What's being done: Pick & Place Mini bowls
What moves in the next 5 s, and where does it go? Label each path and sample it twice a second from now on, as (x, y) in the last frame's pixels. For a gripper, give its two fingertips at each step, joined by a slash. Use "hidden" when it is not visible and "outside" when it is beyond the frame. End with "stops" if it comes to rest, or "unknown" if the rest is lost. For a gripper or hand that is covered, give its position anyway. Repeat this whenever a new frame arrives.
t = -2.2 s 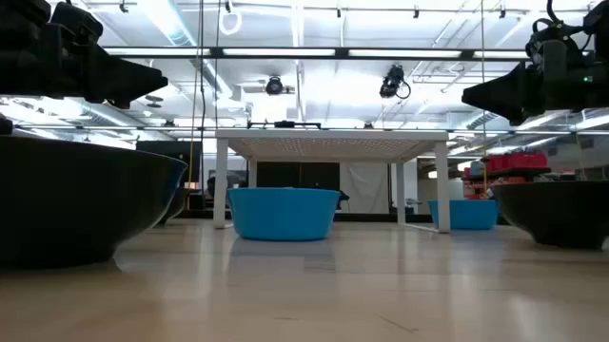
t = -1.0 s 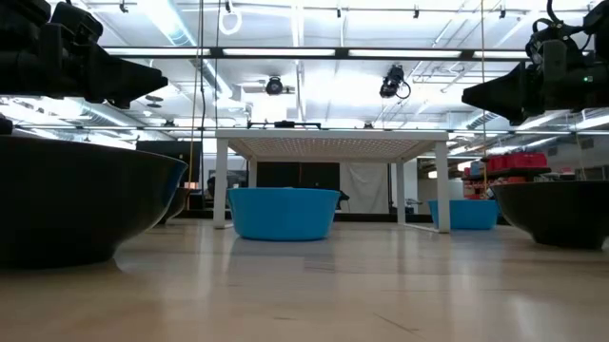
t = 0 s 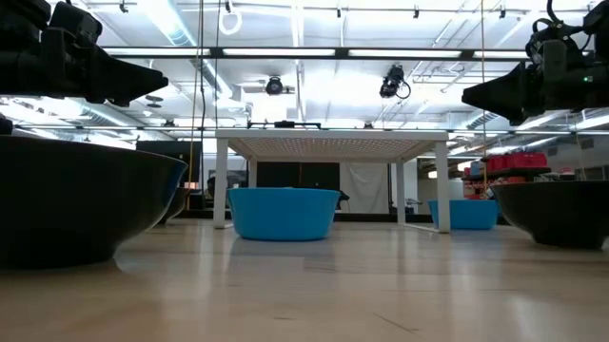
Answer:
robot's left gripper: (168, 85)/(162, 80) (168, 85)/(162, 80) (163, 57)/(156, 48) (149, 48)/(141, 39) (155, 36)/(147, 22) (154, 36)/(147, 22) (148, 46)/(142, 34) (150, 59)/(144, 49) (146, 82)/(139, 72) (148, 102)/(139, 94) (156, 111)/(149, 105)

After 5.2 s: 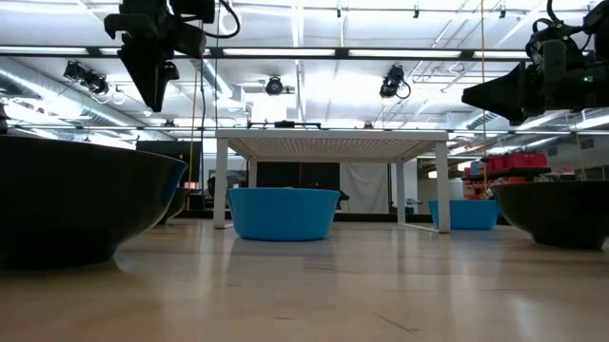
small black bowl: (152, 206) (152, 206) (152, 206) (152, 206) (152, 206) (152, 206) (152, 206) (152, 206) (153, 203) (152, 190) (154, 161)
robot's left gripper: (157, 113)/(151, 108) (154, 121)/(148, 116) (149, 127)/(139, 123) (139, 153)/(127, 150) (132, 178)/(117, 177) (132, 196)/(117, 198) (139, 197)/(127, 200) (132, 198)/(130, 198) (136, 194)/(134, 194) (137, 179)/(136, 179) (145, 150)/(144, 150)

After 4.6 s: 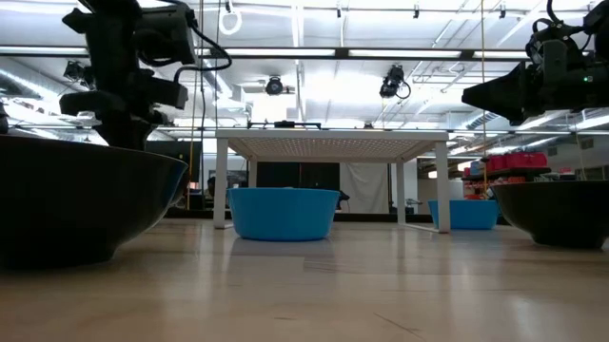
small black bowl: (151, 187) (155, 155) (158, 114) (161, 79) (157, 64) (172, 74) (210, 68) (254, 58) (298, 48) (322, 44) (337, 60)
robot's left gripper: (138, 174)/(137, 174) (145, 142)/(145, 142) (147, 99)/(147, 99) (148, 64)/(147, 64) (144, 49)/(143, 49) (161, 61)/(161, 60) (182, 66)/(181, 66) (246, 39)/(245, 39) (283, 34)/(282, 34) (309, 31)/(308, 31) (320, 49)/(319, 49)
robot's right gripper: (462, 94)/(461, 99) (462, 94)/(461, 99) (462, 94)/(461, 99) (462, 94)/(461, 99) (462, 94)/(461, 99) (462, 94)/(461, 99) (462, 94)/(461, 99) (462, 94)/(461, 99) (466, 62)/(463, 71) (473, 37)/(470, 48) (467, 49)/(464, 61)

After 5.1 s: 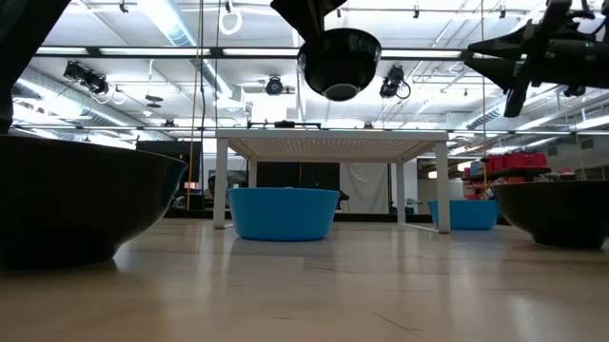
small black bowl: (340, 64) (336, 67) (336, 66) (337, 60) (339, 55) (343, 46) (353, 31) (345, 42) (343, 46) (342, 42) (340, 42)
robot's left gripper: (320, 50)/(319, 50) (315, 52)/(314, 52) (310, 51)/(309, 51) (298, 44)/(296, 44) (298, 40)/(297, 40) (305, 39)/(303, 39) (317, 23)/(316, 23) (315, 29)/(314, 29) (318, 34)/(317, 34) (312, 32)/(311, 32) (306, 28)/(305, 28)
robot's right gripper: (465, 48)/(463, 61) (438, 12)/(440, 31) outside/(404, 9) outside/(384, 22) (364, 25)/(381, 47) (361, 32)/(376, 55) (367, 26)/(376, 50) (373, 29)/(380, 53) (371, 24)/(377, 50) (364, 26)/(368, 50) (356, 36)/(363, 59)

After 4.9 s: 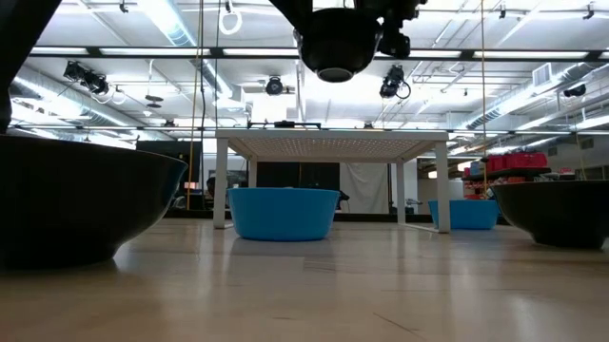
small black bowl: (338, 45) (350, 31) (354, 25) (360, 13) (366, 14) (369, 21) (371, 30) (372, 40) (372, 50) (371, 67) (370, 76)
robot's left gripper: (305, 31)/(304, 31) (314, 21)/(312, 21) (317, 15)/(315, 16) (320, 3)/(318, 3) (330, 10)/(329, 11) (337, 12)/(336, 12) (341, 15)/(338, 16) (341, 26)/(337, 27) (341, 32)/(333, 34) (334, 43)/(331, 43) (324, 50)/(325, 47)
robot's right gripper: (358, 31)/(363, 55) (349, 44)/(357, 68) (350, 39)/(355, 64) (360, 23)/(356, 51) (371, 30)/(368, 59) (369, 44)/(369, 58) (365, 59)/(365, 62) (367, 67)/(367, 69) (368, 74)/(369, 75) (373, 88)/(374, 90) (375, 92)/(376, 93)

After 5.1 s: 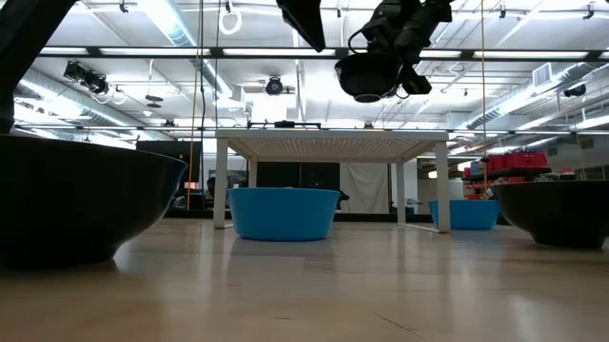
small black bowl: (369, 77) (370, 116) (368, 122) stops
robot's left gripper: (319, 52)/(321, 49) (311, 54)/(312, 50) (311, 54)/(311, 50) (311, 54)/(311, 50) (311, 54)/(311, 50) (312, 54)/(312, 49) (307, 55)/(307, 50) (285, 55)/(290, 45) (274, 15)/outside outside outside
robot's right gripper: (375, 94)/(377, 95) (382, 129)/(383, 130) (379, 136)/(380, 137) (375, 132)/(384, 139) (369, 125)/(380, 136) (373, 111)/(384, 122) (382, 65)/(389, 79) (387, 15)/(391, 34) outside/(387, 21) outside/(378, 4) outside

